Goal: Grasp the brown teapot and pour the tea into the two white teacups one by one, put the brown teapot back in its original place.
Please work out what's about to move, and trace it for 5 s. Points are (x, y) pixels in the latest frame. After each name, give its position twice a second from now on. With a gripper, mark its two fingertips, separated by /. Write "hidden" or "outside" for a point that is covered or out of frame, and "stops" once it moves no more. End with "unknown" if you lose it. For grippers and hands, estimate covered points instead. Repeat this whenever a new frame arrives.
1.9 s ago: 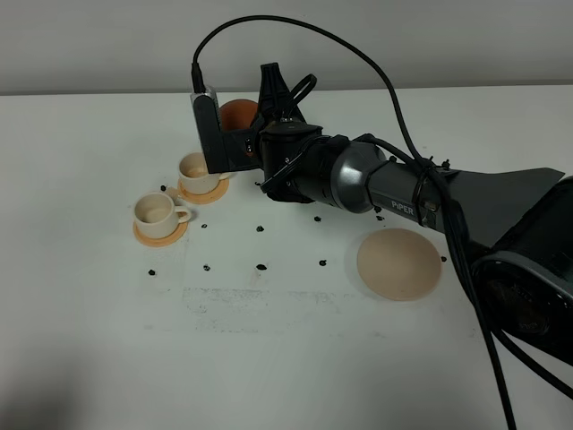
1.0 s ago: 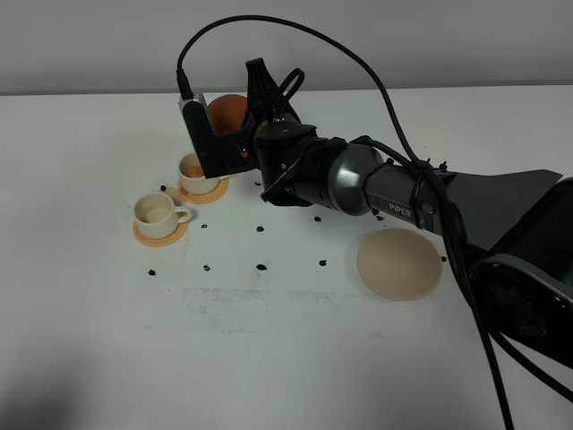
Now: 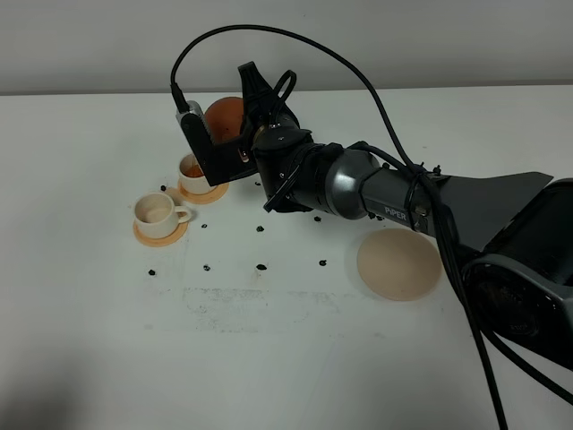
brown teapot: (232, 125) (230, 122) (232, 120) (233, 118) (235, 116) (233, 113) (234, 115) (235, 120) (234, 93) (268, 131) (277, 146)
robot gripper: (269, 129)/(271, 121) (268, 125)/(270, 117) (270, 122)/(271, 114) (271, 119)/(272, 111) (273, 116)/(274, 108) (272, 114)/(273, 106) (272, 117)/(273, 109) (272, 127)/(275, 119) (270, 110)/(275, 102) (301, 157)/(307, 149) (308, 173)/(314, 166)

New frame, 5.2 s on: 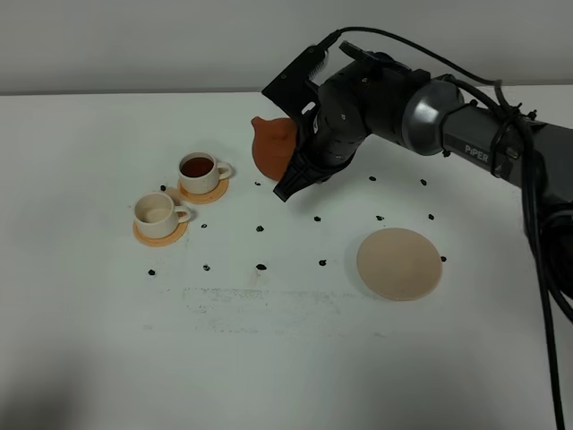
brown teapot: (279, 150) (272, 159) (260, 148) (244, 161) (209, 185) (204, 182) (213, 181) (216, 178) (213, 181) (209, 185) (205, 183)
robot gripper: (310, 178)/(316, 171) (304, 187)/(310, 180) (293, 176)/(299, 169) (281, 190)/(288, 181) (251, 210)/(256, 201) (247, 204)/(251, 194) (257, 198)/(261, 188) (260, 194)/(264, 184) (257, 194)/(260, 185) (254, 197)/(256, 187) (250, 190)/(252, 181)

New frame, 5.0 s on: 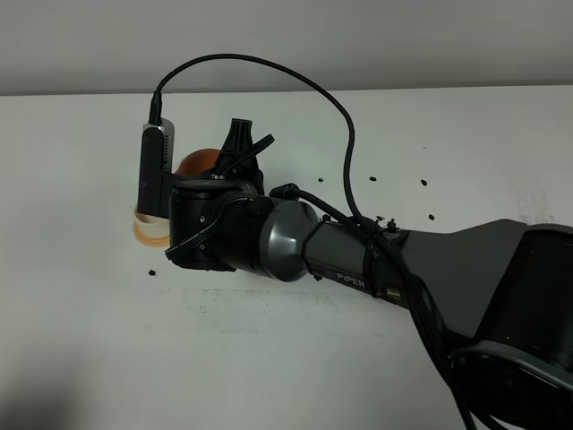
brown teapot: (205, 183) (199, 176) (196, 173) (196, 171) (194, 166) (192, 165) (190, 164) (187, 164) stops
robot gripper: (250, 190)/(252, 180) (245, 179)/(245, 170) (243, 175)/(243, 165) (243, 172)/(242, 163) (241, 166)/(240, 156) (239, 164)/(237, 154) (236, 162)/(233, 152) (233, 159)/(230, 150) (230, 156)/(227, 146) stops

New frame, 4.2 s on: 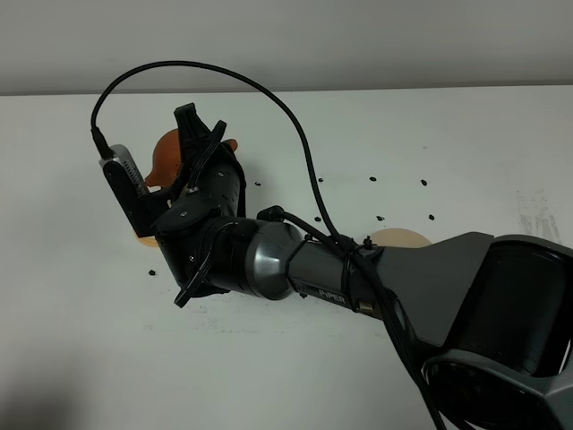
robot gripper: (229, 154)/(226, 144) (228, 155)/(224, 145) (227, 155)/(223, 146) (226, 156)/(221, 147) (224, 152)/(220, 143) (230, 151)/(225, 142) (230, 152)/(226, 143) (227, 155)/(223, 146) (225, 157)/(219, 148) (222, 155)/(217, 146) (220, 150)/(214, 142)

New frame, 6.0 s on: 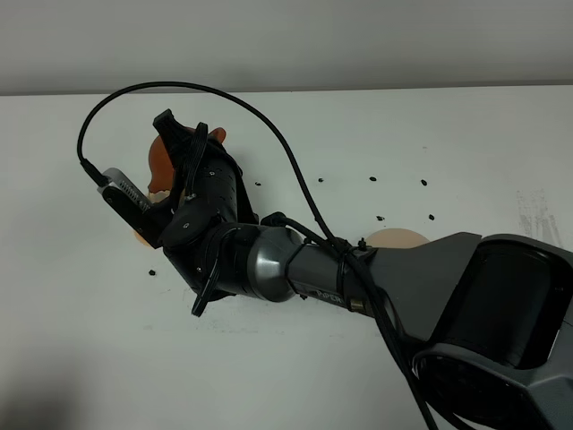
brown teapot: (181, 159) (179, 159) (180, 160) (179, 159) (179, 158) (179, 157) (179, 156) (176, 167) (173, 186) (167, 208) (163, 243)
robot gripper: (219, 145)/(213, 137) (219, 146)/(212, 138) (218, 145)/(212, 137) (217, 144)/(211, 136) (217, 143)/(210, 135) (217, 142)/(210, 134) (217, 141)/(210, 133) (216, 158)/(212, 150) (216, 188)/(215, 178) (212, 220)/(215, 211) (205, 263)/(211, 254)

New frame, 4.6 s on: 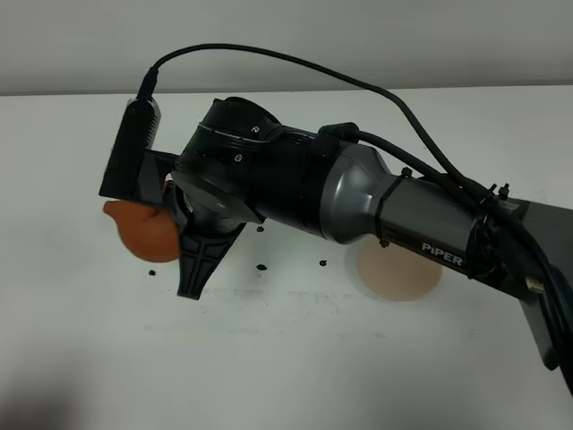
brown teapot: (152, 226) (166, 247) (190, 257) (268, 202) (371, 196) (417, 222) (410, 238) (408, 250) (405, 245) (401, 246) (398, 248)
robot gripper: (198, 243)/(202, 233) (207, 269)/(213, 260) (227, 282)/(232, 274) (305, 236)/(313, 227) (390, 242)/(400, 236) (422, 273)/(433, 271) (414, 288)/(425, 285) (414, 297)/(424, 294) (411, 293)/(422, 290) stops

